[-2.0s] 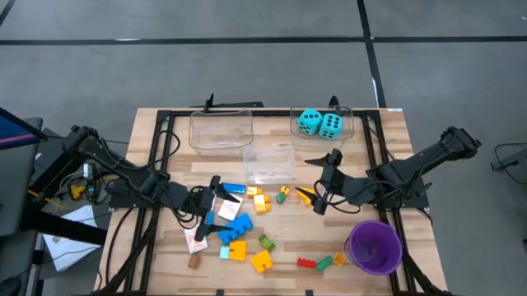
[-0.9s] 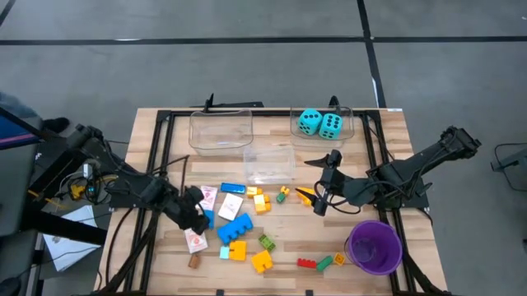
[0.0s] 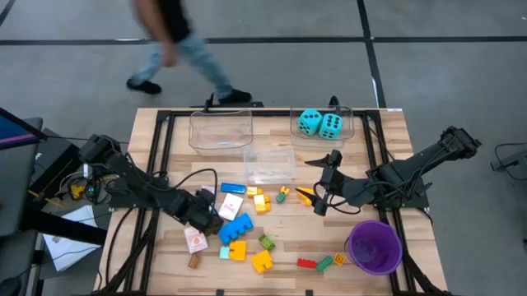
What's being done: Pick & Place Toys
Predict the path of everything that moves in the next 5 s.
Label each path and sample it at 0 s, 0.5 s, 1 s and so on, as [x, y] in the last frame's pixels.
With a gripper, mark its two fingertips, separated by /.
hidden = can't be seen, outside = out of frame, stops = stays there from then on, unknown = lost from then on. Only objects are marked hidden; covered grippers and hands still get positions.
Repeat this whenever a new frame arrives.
small blue block: hidden hidden hidden [217, 212] [215, 173] [213, 132] [211, 129] [213, 137] stops
robot's left gripper: [203, 213]/[215, 222] [205, 214]/[213, 220] [207, 215]/[211, 219] [213, 209]/[217, 212] [216, 157]/[220, 160] [207, 126]/[212, 128] [204, 125]/[209, 127] [199, 119]/[206, 122] [202, 117]/[210, 121] [216, 136]/[220, 143] [212, 211]/[212, 221]

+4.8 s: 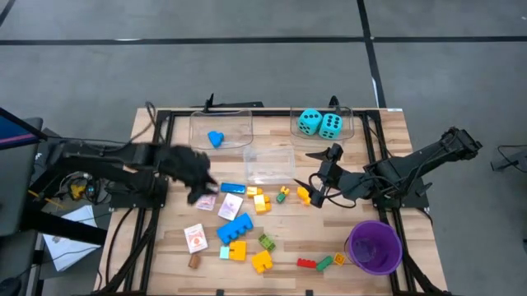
brown wooden block: [194, 261] [194, 261] [194, 261] [194, 261] [194, 261] [194, 261] hidden hidden [230, 142] hidden hidden
robot's left gripper: [218, 187]/[218, 196] [190, 243]/[198, 253] [183, 251]/[195, 259] [188, 261]/[198, 267] [191, 259]/[198, 264] [194, 259]/[199, 263] [207, 264]/[210, 268] [232, 217]/[234, 222] [228, 140]/[232, 143] [211, 126]/[216, 129] [204, 126]/[209, 129]

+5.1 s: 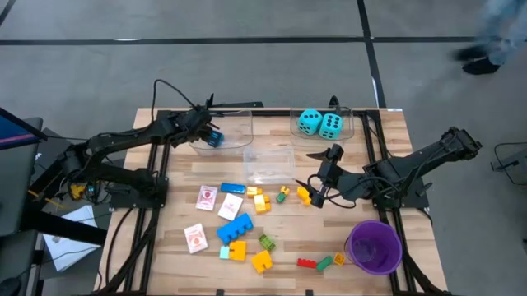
robot's left gripper: [203, 126]/[209, 129] [202, 126]/[209, 130] [202, 125]/[211, 129] [215, 137]/[222, 143] [225, 168]/[228, 177] [231, 209]/[228, 226] [241, 238]/[233, 261] [246, 243]/[240, 267] [243, 239]/[239, 264] stops

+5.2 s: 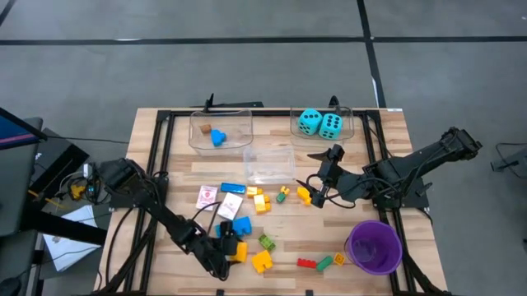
yellow block: [238, 252] [241, 232] [241, 160] [231, 128] [218, 123] [213, 124] [209, 134] [206, 142] stops
robot's left gripper: [243, 245]/[241, 262] [246, 219]/[246, 239] [243, 140]/[251, 156] [230, 116]/[239, 128] [210, 117]/[222, 124] [206, 117]/[219, 122] [204, 117]/[221, 123] [212, 119]/[227, 127] [237, 161]/[236, 177] [239, 204]/[228, 222] [243, 217]/[233, 236]

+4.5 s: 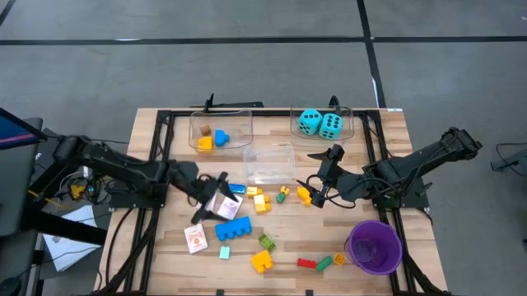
robot's left gripper: [239, 204]/[228, 222] [243, 217]/[233, 236] [240, 221]/[238, 240] [240, 218]/[241, 236] stops

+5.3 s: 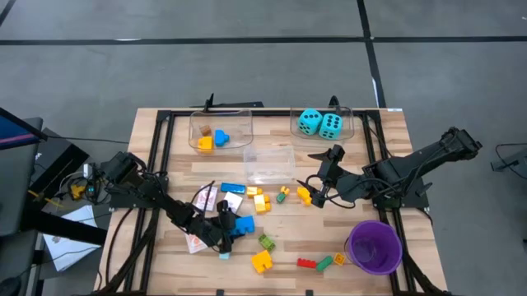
large blue four-stud block: [237, 226] [237, 212] [231, 173] [228, 120] [236, 118] [235, 133] stops
robot's left gripper: [242, 220]/[244, 235] [248, 217]/[247, 234] [237, 161]/[242, 179] [228, 112]/[239, 123] [237, 116]/[244, 121] [240, 120]/[244, 124] [250, 132]/[253, 136] [263, 176]/[262, 182] [261, 203]/[259, 212] [258, 203]/[255, 215] [242, 217]/[234, 239]

